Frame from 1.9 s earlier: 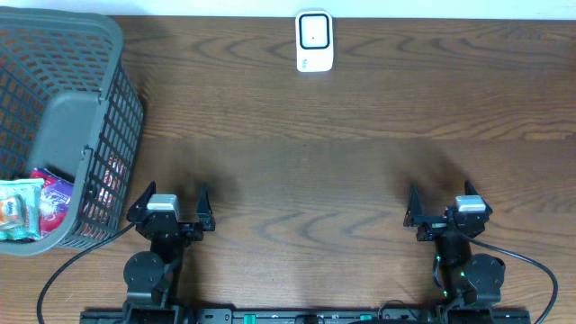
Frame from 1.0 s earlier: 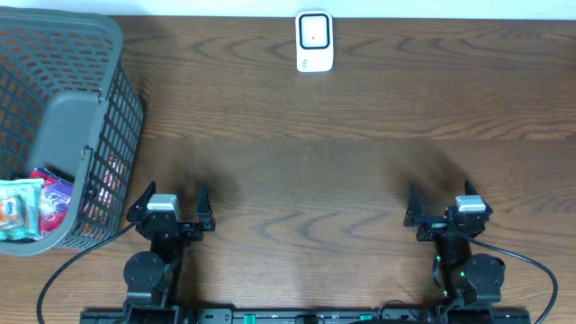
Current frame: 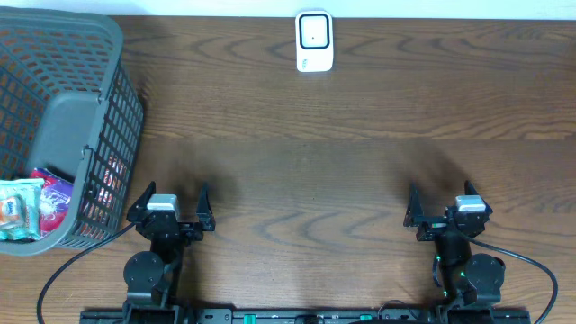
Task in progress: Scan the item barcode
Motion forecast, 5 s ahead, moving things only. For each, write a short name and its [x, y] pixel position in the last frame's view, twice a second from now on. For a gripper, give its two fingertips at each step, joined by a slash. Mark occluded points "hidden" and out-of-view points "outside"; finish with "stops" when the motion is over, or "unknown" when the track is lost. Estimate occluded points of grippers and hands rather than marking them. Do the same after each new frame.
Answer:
purple and red packet: [50, 202] [50, 202] [50, 202] [50, 202] [50, 202] [50, 202] [50, 202] [50, 202] hidden hidden [37, 155]
teal wipes packet: [19, 210] [19, 210] [19, 210] [19, 210] hidden hidden hidden [19, 210] [19, 210] [21, 208] [31, 203]
left gripper: [152, 183]/[204, 184] [143, 174]/[202, 182] [153, 138]/[214, 157] [192, 61]/[246, 96] [130, 28]/[176, 63] [43, 7]/[81, 38] [32, 99]/[68, 94] [43, 160]/[79, 151] [43, 176]/[74, 169] [48, 176]/[69, 172] [31, 140]/[45, 136]

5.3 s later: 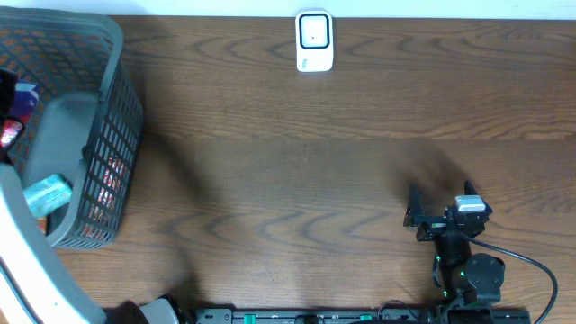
purple and red packet: [13, 112] [129, 94] [245, 77] [302, 81] [319, 100] [333, 114] stops
teal wipes packet: [43, 196] [50, 191] [57, 186] [59, 184] [59, 184] [59, 184] [59, 184] [59, 183] [56, 182] hidden [207, 55]
left gripper: [0, 94]/[13, 90] [123, 79]/[134, 83] [246, 65]/[256, 75] [267, 48]/[278, 64] [221, 28]/[235, 50] [152, 32]/[171, 53] [31, 121]/[62, 115] [48, 169]/[76, 161] [50, 162]/[68, 155] [73, 93]/[89, 94] [211, 59]/[225, 84]

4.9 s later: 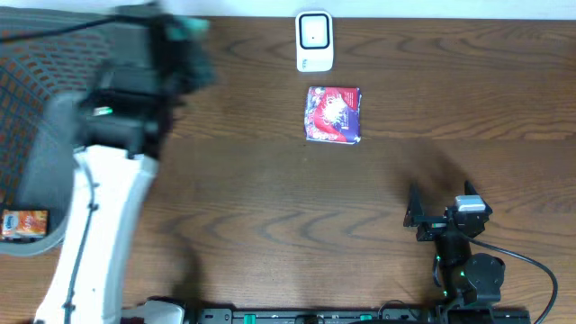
teal wipes packet: [187, 43] [288, 104] [271, 124] stops
red-brown candy bar: hidden [108, 185] [108, 185] [108, 185] [108, 185] [107, 185] [105, 185] [99, 182] [97, 169] [95, 169] hidden
left gripper: [193, 47]/[207, 76] [286, 110]/[297, 115] [283, 124]/[304, 133] [186, 132]/[209, 132] [89, 141]/[114, 132] [63, 159]/[85, 149] [80, 179]/[97, 172] [85, 175]/[97, 169] [85, 162]/[101, 157] stops

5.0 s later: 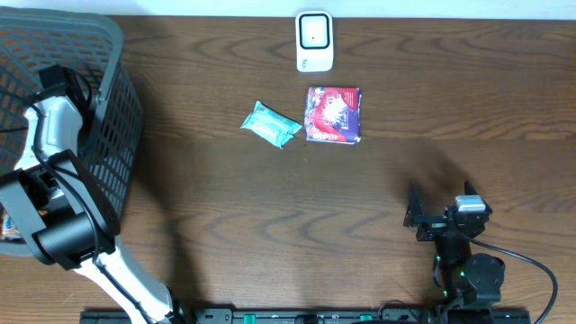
red-brown candy bar: hidden [88, 155] [88, 155] [90, 155] [89, 147] [100, 111] [205, 97] [274, 94] [290, 109] [300, 118] [300, 118]
left gripper: [86, 162]/[99, 157] [70, 121]/[88, 110] [79, 153]/[98, 140] [85, 158]/[102, 148] [85, 148]/[95, 142] [92, 109]/[102, 105] [199, 96]/[209, 97] [264, 82]/[273, 92] [267, 68]/[270, 93] [206, 78]/[214, 100] [52, 126]/[77, 117]

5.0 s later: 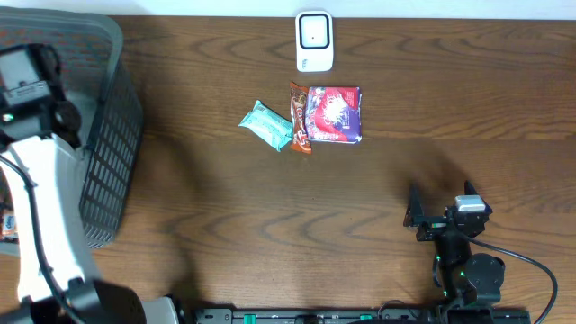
small orange tissue pack: [25, 223] hidden [25, 223] [26, 222] [27, 218] hidden hidden hidden hidden [287, 112] [287, 112]
left gripper: [52, 126]/[77, 117] [26, 176]/[56, 168] [20, 214]/[47, 206] [20, 215]/[44, 208] [20, 213]/[42, 206] [34, 169]/[55, 163] [137, 143]/[154, 145] [241, 117]/[254, 126] [283, 106]/[294, 121] [253, 74]/[258, 103] [199, 51]/[206, 89]

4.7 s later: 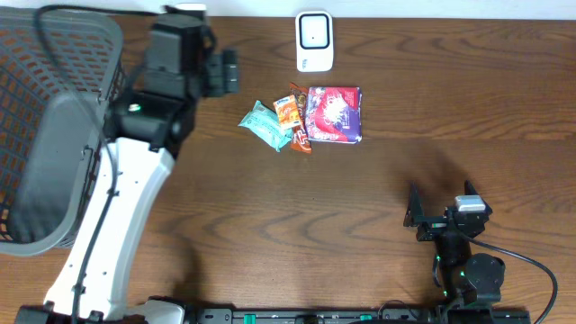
left gripper: [234, 52]/[234, 90] [176, 50]/[188, 88] stops
right gripper: [414, 185]/[468, 181] [414, 185]/[468, 181] [419, 187]/[482, 175] [419, 182]/[486, 162] [382, 153]/[429, 123] [354, 127]/[372, 88] [366, 116]/[355, 84] [353, 108]/[346, 90] [340, 106]/[341, 90] [341, 112]/[348, 95] [342, 112]/[348, 100]

